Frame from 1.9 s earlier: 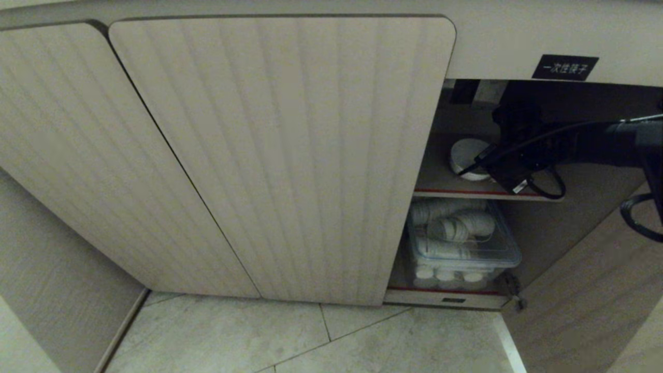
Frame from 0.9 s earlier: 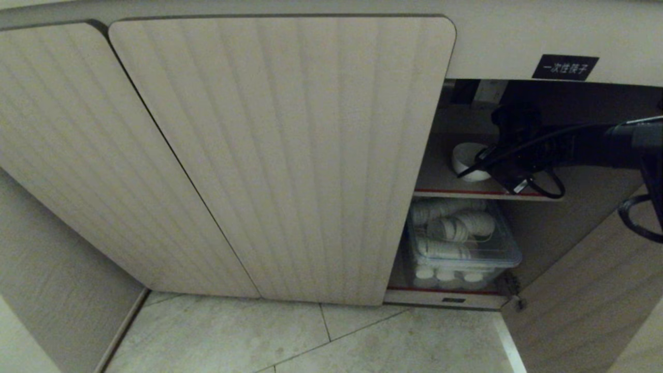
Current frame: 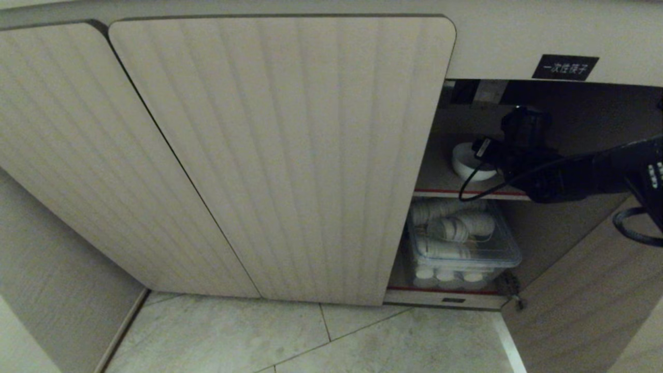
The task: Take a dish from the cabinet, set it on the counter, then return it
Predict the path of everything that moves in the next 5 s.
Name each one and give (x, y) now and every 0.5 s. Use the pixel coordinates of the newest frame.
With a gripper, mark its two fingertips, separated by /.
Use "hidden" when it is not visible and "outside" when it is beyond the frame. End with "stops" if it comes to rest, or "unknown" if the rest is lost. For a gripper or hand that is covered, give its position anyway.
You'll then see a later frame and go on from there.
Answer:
robot's right gripper: (477, 142)/(517, 156) (480, 135)/(524, 145) (481, 134)/(520, 141) (503, 141)/(504, 141) (515, 152)/(517, 153) (529, 164)/(531, 165) (553, 185)/(555, 185) (587, 253)/(589, 253) (616, 323)/(618, 323) outside outside

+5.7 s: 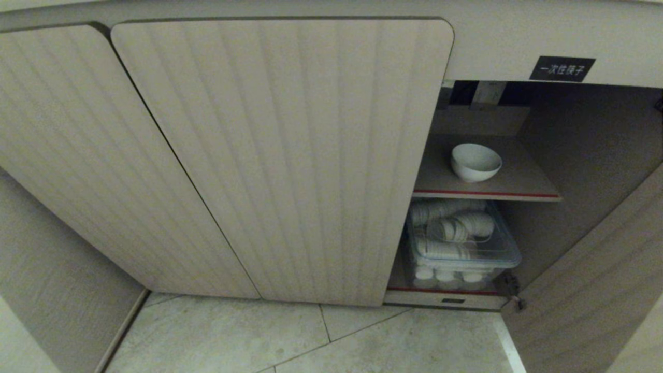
white bowl: (477, 162) (477, 162) (472, 156) (468, 149) (461, 138) (454, 127) (447, 126) (434, 126) (421, 126) (412, 126) (405, 126)
beige ribbed cabinet door: (615, 309) (615, 309) (613, 299) (611, 288) (607, 269) (605, 250) (602, 243) (596, 234) (590, 225) (584, 219) (578, 214)

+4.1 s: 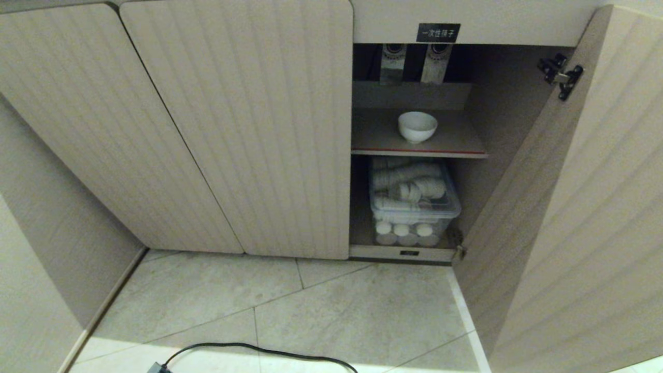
white bowl: (417, 126) (410, 126) (403, 126) stops
beige ribbed cabinet door: (588, 223) (583, 217) (577, 212) stops

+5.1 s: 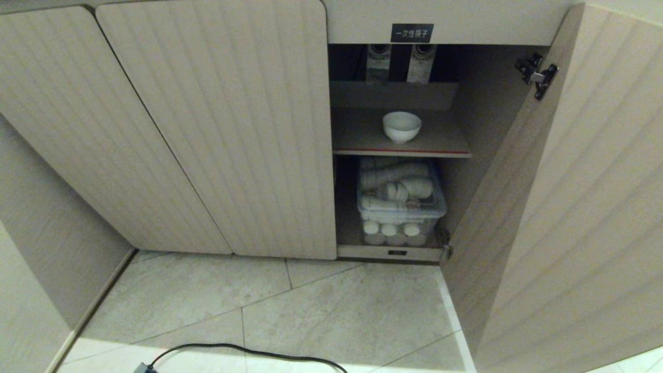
robot's right gripper: outside outside outside outside outside outside outside outside outside (645, 254)/(647, 254) (617, 235)/(619, 235)

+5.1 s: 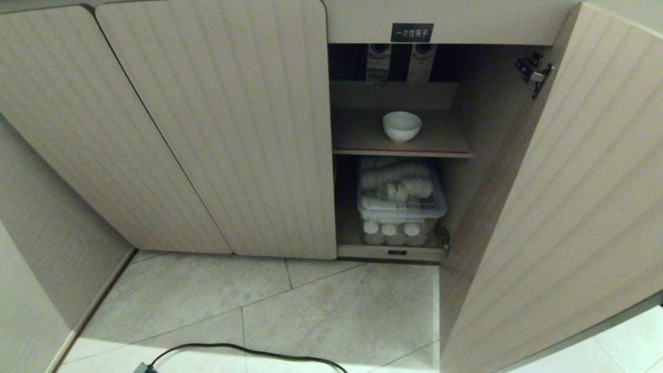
beige ribbed cabinet door: (565, 205) (561, 199) (558, 192) (554, 187) (545, 179) (487, 170) (458, 152) (440, 134) (440, 122) stops
robot's right gripper: (613, 232)/(615, 232) (591, 216)/(593, 216) (576, 206)/(578, 206) (566, 204)/(567, 204) (545, 185)/(547, 185) (497, 173)/(499, 172) (454, 155)/(455, 155) (428, 133)/(429, 133) (424, 127)/(426, 126) (429, 128)/(431, 128) (441, 134)/(443, 134)

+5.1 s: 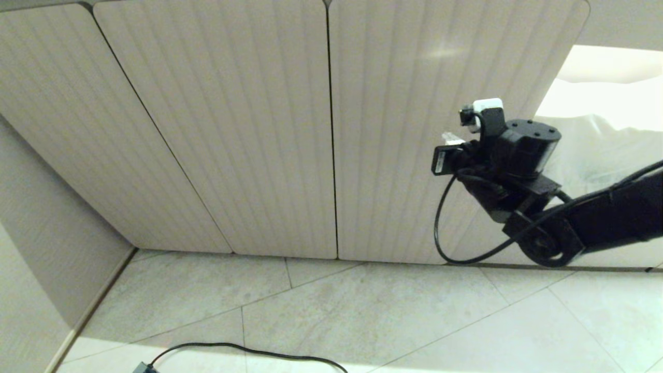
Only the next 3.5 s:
robot's right gripper: (444, 138)/(446, 138) (486, 157)/(488, 157) (570, 211)/(572, 210) (641, 283)/(644, 282) outside outside outside outside

